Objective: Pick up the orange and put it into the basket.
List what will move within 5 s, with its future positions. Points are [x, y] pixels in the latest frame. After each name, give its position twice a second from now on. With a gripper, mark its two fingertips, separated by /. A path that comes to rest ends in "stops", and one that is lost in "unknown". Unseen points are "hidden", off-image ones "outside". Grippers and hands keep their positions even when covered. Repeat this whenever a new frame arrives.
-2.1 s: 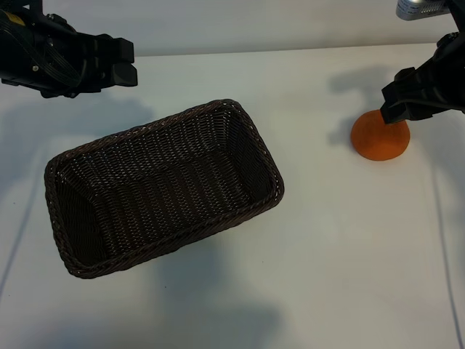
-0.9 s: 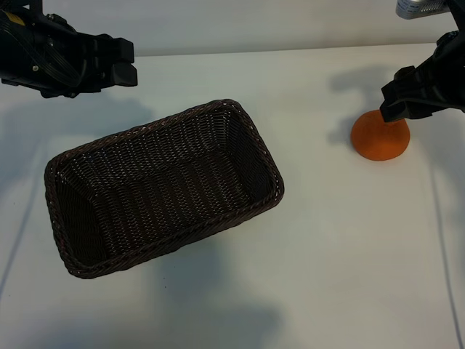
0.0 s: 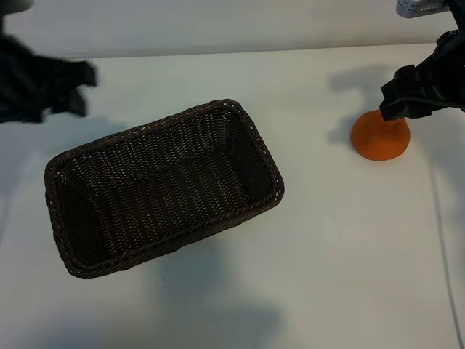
robot's left gripper: [52, 109]/[89, 104] [12, 187]/[52, 175] [30, 210]/[66, 195] [40, 220]/[76, 205] [51, 224]/[86, 211] [65, 223]/[98, 210] [70, 226]/[102, 213] [70, 225]/[102, 212] [71, 224]/[103, 211] [77, 232]/[109, 220] [84, 226]/[108, 216]

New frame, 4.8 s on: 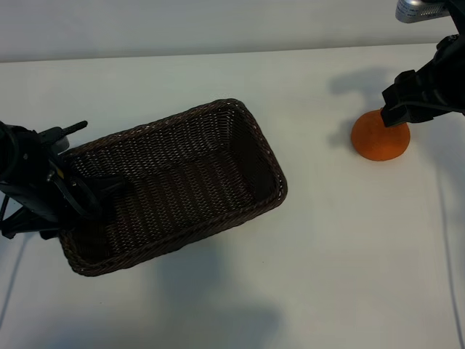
dark brown wicker basket: [169, 187] [177, 191] [180, 196] [184, 173] [189, 145] [214, 131] [231, 143] [234, 149] [237, 155] stops
robot's left gripper: [81, 230]/[108, 219] [85, 225]/[109, 216] [96, 204]/[114, 195] [87, 182]/[104, 172] [98, 156]/[113, 147] [132, 134]/[147, 124] [155, 146]/[169, 137] [159, 157]/[173, 148] [160, 160]/[176, 150] [157, 168]/[186, 150] [142, 157]/[173, 141]

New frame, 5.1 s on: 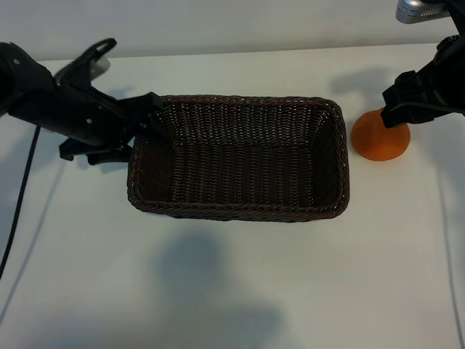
robot's left gripper: [139, 154]/[170, 138] [126, 133]/[158, 119] [35, 117]/[77, 111] outside/[10, 114] outside outside outside outside outside stops

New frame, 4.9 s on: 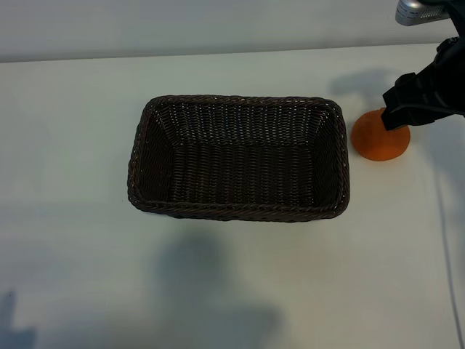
robot's right gripper: [389, 122]/[425, 114] [387, 113]/[424, 106] [389, 90]/[426, 84] [388, 103]/[425, 96] [374, 99]/[409, 95] [368, 106]/[401, 103] [377, 104]/[411, 99] [376, 100]/[410, 95] [373, 118]/[406, 114] [370, 124]/[402, 119] [385, 121]/[390, 121]

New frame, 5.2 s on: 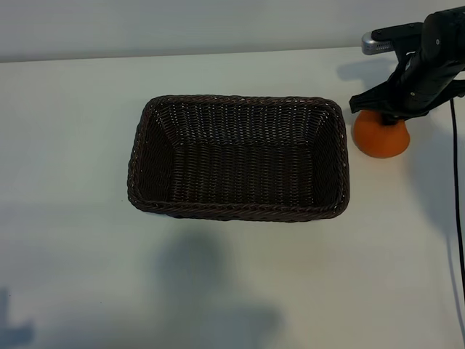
orange: [381, 132] [410, 90] [410, 59] [344, 78] [293, 112] [280, 137] [275, 150] [273, 156] [271, 162] stops
robot's right gripper: [387, 121]/[392, 120] [410, 65]/[415, 64] [434, 26]/[439, 25] [319, 60]/[324, 58] [289, 88]/[293, 86] [275, 121]/[279, 119] [270, 136]/[274, 134] [256, 142]/[273, 134] [249, 145]/[280, 129] [283, 108]/[316, 96] [394, 64]/[431, 61]

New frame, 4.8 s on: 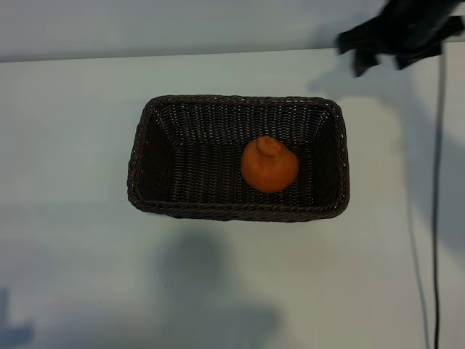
robot's right gripper: [358, 71]/[393, 65] [419, 61]/[456, 59] [460, 14]/outside outside outside outside outside outside outside outside outside

